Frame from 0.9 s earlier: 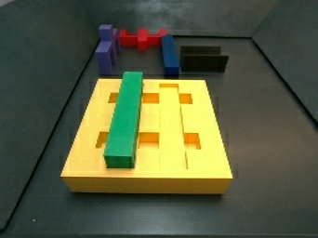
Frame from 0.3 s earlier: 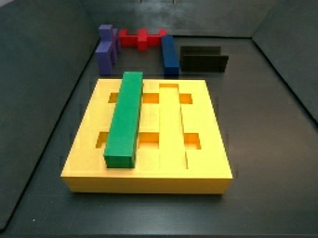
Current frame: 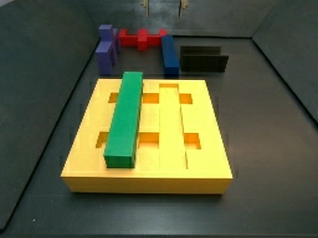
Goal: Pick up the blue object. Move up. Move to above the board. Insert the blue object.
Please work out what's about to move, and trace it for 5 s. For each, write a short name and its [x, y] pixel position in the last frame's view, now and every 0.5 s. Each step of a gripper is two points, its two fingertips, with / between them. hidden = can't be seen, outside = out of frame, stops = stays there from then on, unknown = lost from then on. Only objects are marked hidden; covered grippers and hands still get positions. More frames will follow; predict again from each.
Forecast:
blue rectangular bar: [170, 56] [170, 56] [170, 56] [166, 56] [165, 56] [166, 56] [167, 56] [168, 51] [170, 32] hidden hidden
robot gripper: [148, 17]/[180, 18] [150, 40]/[180, 41] [152, 49]/[181, 49] [153, 52]/[173, 52] [155, 54]/[170, 54] [156, 54]/[171, 54] [157, 55]/[172, 55] [158, 49]/[173, 49] [160, 28]/[176, 28] outside outside

